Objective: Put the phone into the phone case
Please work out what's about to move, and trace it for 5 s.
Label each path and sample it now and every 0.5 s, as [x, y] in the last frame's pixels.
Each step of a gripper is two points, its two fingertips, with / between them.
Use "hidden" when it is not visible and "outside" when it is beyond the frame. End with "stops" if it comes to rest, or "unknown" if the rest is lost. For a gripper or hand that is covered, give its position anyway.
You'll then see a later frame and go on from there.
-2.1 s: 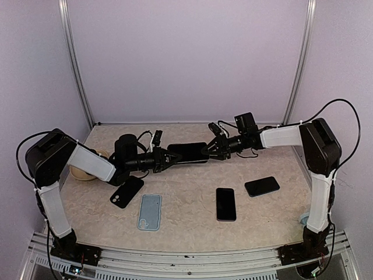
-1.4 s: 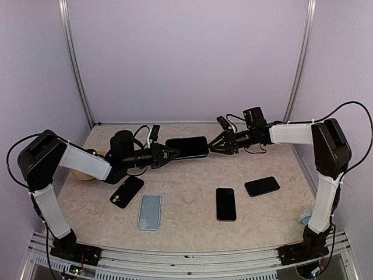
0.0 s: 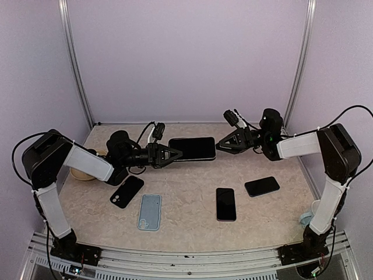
robot's right gripper: [221, 143]/[217, 146] [219, 140]/[216, 144] [216, 139]/[214, 142] [216, 138]/[215, 141] [219, 139]/[216, 143] [216, 142]/[213, 145] [214, 144]/[213, 145] [210, 144]/[210, 144] [210, 144]/[209, 146] [211, 143]/[209, 147] [208, 149]/[207, 152]

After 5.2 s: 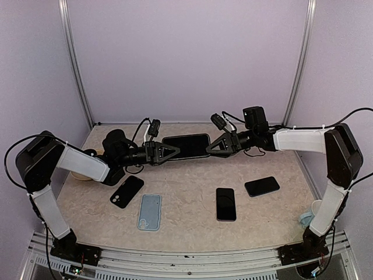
robot's right gripper: [207, 150]/[205, 153] [205, 152]/[205, 152] [205, 152]/[205, 152] [206, 145]/[207, 146] [206, 138]/[208, 139] [207, 141]/[207, 142] [211, 142]/[211, 142] [216, 139]/[215, 140] [219, 136]/[218, 138] [208, 142]/[210, 142] [209, 150]/[214, 131]

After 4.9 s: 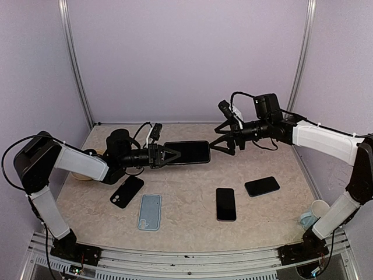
black phone in dark case: [187, 153] [189, 154] [190, 154] [191, 155] [191, 155] [191, 155] [191, 155] [202, 150] [216, 144] [225, 140] [233, 138]
robot's left gripper: [180, 155]/[180, 155] [181, 156]/[182, 156] [183, 157]/[184, 156] [183, 157]/[184, 156] [183, 157]/[184, 157] [183, 158]/[184, 157] [181, 155]/[183, 150] [168, 151]/[173, 144] [165, 151]/[170, 144] stops
robot's right gripper: [210, 146]/[216, 131] [201, 162]/[204, 136] [193, 170]/[194, 143] [189, 172]/[189, 144] [185, 168]/[186, 143] [185, 167]/[186, 146] [186, 167]/[187, 146] [193, 165]/[195, 145] [210, 153]/[214, 136] [217, 152]/[224, 138] [224, 140]/[235, 130]

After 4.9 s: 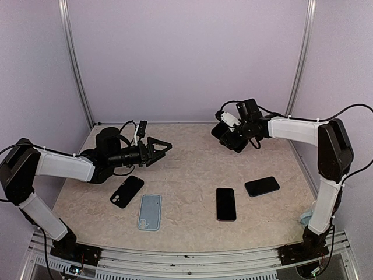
black phone in dark case: [230, 138] [246, 139] [254, 142] [256, 144] stops
robot's left gripper: [164, 153]/[171, 146] [164, 153]/[170, 146] [167, 144]/[176, 134] [161, 137]/[170, 123] [157, 134]/[165, 119] [157, 133]/[164, 118] [155, 130]/[162, 115] [149, 138]/[158, 123] [142, 155]/[155, 142] [141, 168]/[156, 156] [150, 165]/[165, 154]
robot's right gripper: [223, 142]/[233, 131] [240, 138]/[254, 133] [248, 144]/[261, 141] [249, 144]/[262, 143] [250, 144]/[263, 143] [250, 143]/[263, 143] [250, 143]/[264, 143] [248, 142]/[266, 142] [248, 136]/[266, 134] [225, 149]/[242, 140] [226, 163]/[242, 152]

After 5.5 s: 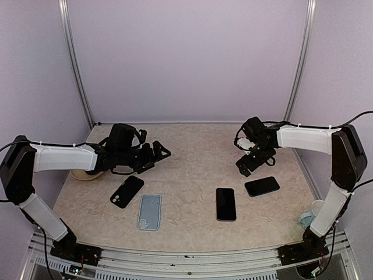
black phone with blue edge: [262, 186] [262, 186] [262, 186] [262, 186] [262, 183] [263, 181] [263, 178] [262, 178] [244, 170] [224, 166] [220, 167]
robot's left gripper: [154, 164]/[170, 154] [155, 164]/[170, 154] [155, 165]/[171, 155] [155, 166]/[171, 156] [155, 167]/[170, 157] [154, 168]/[170, 158] [154, 167]/[170, 157] [154, 167]/[170, 157] [154, 168]/[170, 158] [149, 171]/[165, 160] [139, 176]/[155, 162]
robot's right gripper: [242, 172]/[258, 159] [252, 186]/[267, 171] [256, 198]/[269, 180] [258, 196]/[269, 178] [249, 187]/[261, 170] [247, 181]/[260, 169] [246, 177]/[257, 168] [244, 176]/[254, 167] [227, 171]/[235, 161] [209, 170]/[214, 158] [200, 173]/[205, 159]

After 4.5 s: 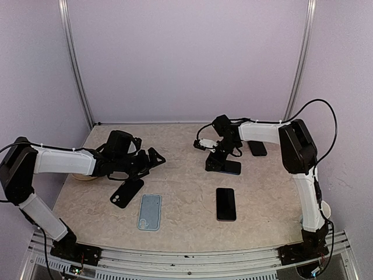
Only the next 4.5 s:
black case with camera holes: [127, 191] [127, 191] [127, 191] [127, 191] [136, 183] [146, 181] stops
robot's left gripper: [149, 172]/[164, 160] [139, 176]/[154, 162] [137, 183]/[153, 169] [140, 180]/[155, 166] [154, 179]/[169, 168] [164, 179]/[179, 169] [154, 169]/[171, 159] [126, 177]/[144, 169] [121, 180]/[136, 174] [124, 182]/[132, 179]
robot's right gripper: [208, 170]/[213, 158] [200, 173]/[205, 159] [198, 161]/[206, 146] [201, 153]/[211, 137] [202, 153]/[213, 137] [205, 153]/[216, 136] [206, 155]/[217, 138] stops

